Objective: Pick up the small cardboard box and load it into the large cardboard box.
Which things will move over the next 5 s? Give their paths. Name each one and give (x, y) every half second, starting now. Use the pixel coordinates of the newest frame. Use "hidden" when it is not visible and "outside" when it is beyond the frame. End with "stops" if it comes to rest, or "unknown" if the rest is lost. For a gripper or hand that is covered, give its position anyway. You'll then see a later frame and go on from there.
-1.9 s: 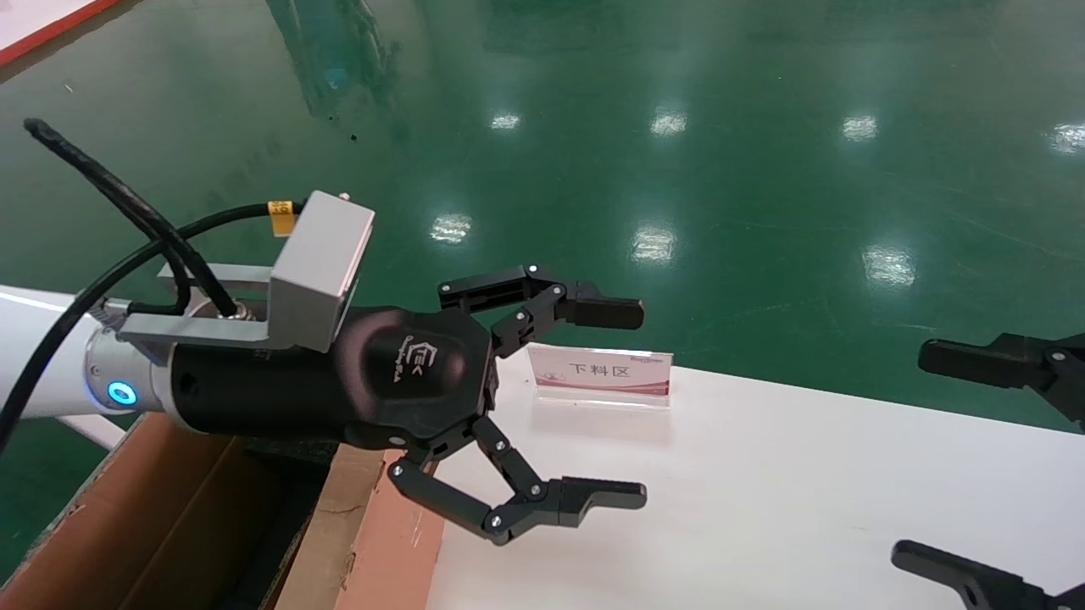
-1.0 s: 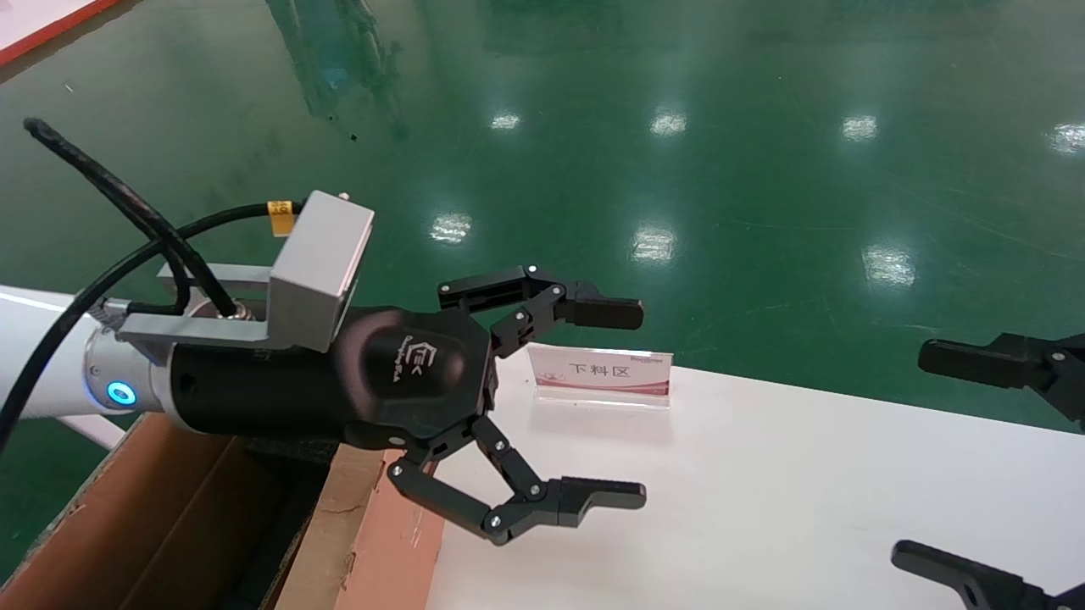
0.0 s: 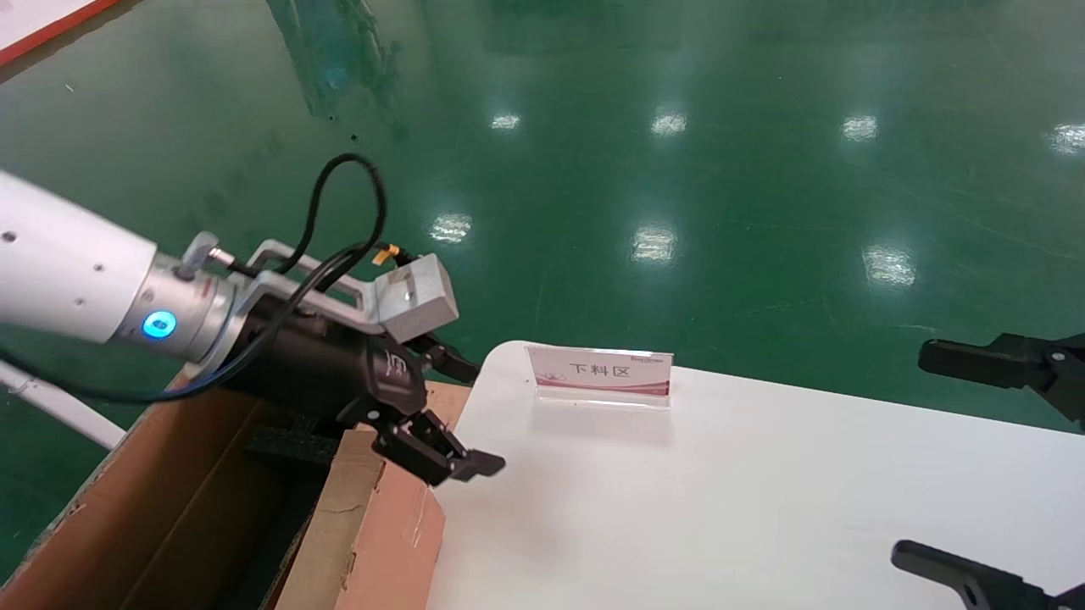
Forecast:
small cardboard box: (361, 549) (361, 549) (361, 549) (361, 549) (361, 549) (361, 549) (361, 549) (361, 549) (363, 545) (367, 493) (408, 306)
robot's left gripper: (457, 412) (419, 391) (367, 441) (340, 472) (340, 508) (337, 524) (335, 527) (336, 529) (338, 531) (356, 488) (380, 278)
robot's right gripper: (981, 468) (981, 468) (981, 468) (981, 468) (981, 468) (981, 468) (981, 468) (976, 466) (958, 461) (944, 458) (941, 457)

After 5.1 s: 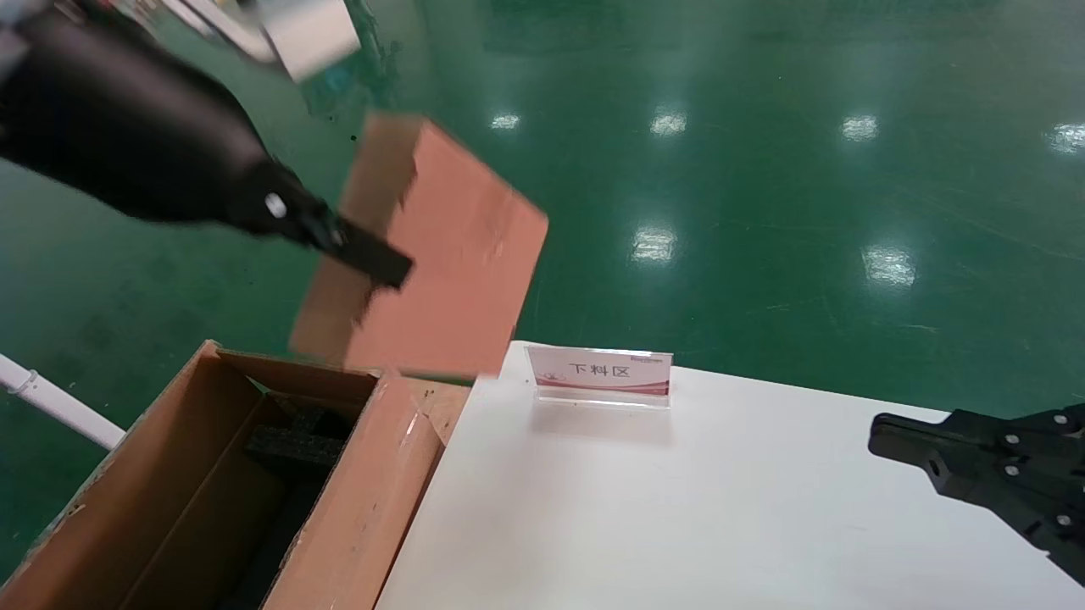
small cardboard box: (419, 256) (346, 215) (243, 239) (105, 342) (104, 471) (120, 504) (136, 524) (129, 523) (131, 508) (124, 502) (116, 502)
robot's left gripper: (364, 221) (278, 185) (197, 238) (57, 345) (32, 463) (34, 478) (52, 515) (59, 508) (69, 486) (61, 480) (62, 479)
robot's right gripper: (941, 457) (942, 457) (945, 458) (961, 462) (978, 467) stops

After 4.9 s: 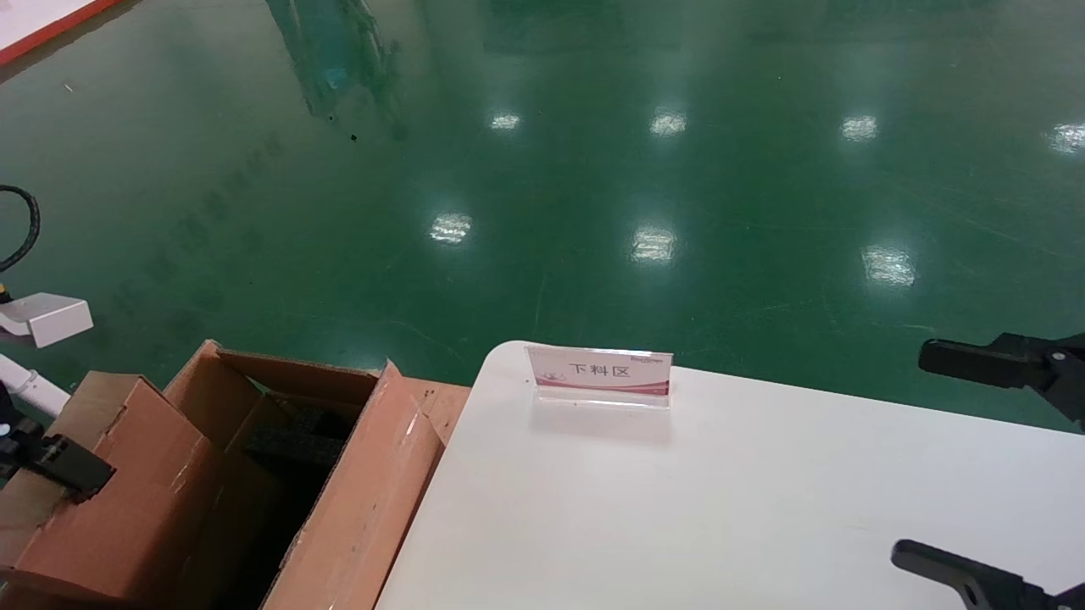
small cardboard box: (115, 500) (118, 509) (121, 518) (131, 529) (138, 535) (140, 540) (246, 546) stops
robot's left gripper: (61, 478) (65, 479) (68, 496) (67, 517) (76, 523) (75, 524) (75, 522) (117, 479) (223, 423) (271, 423) (320, 414)

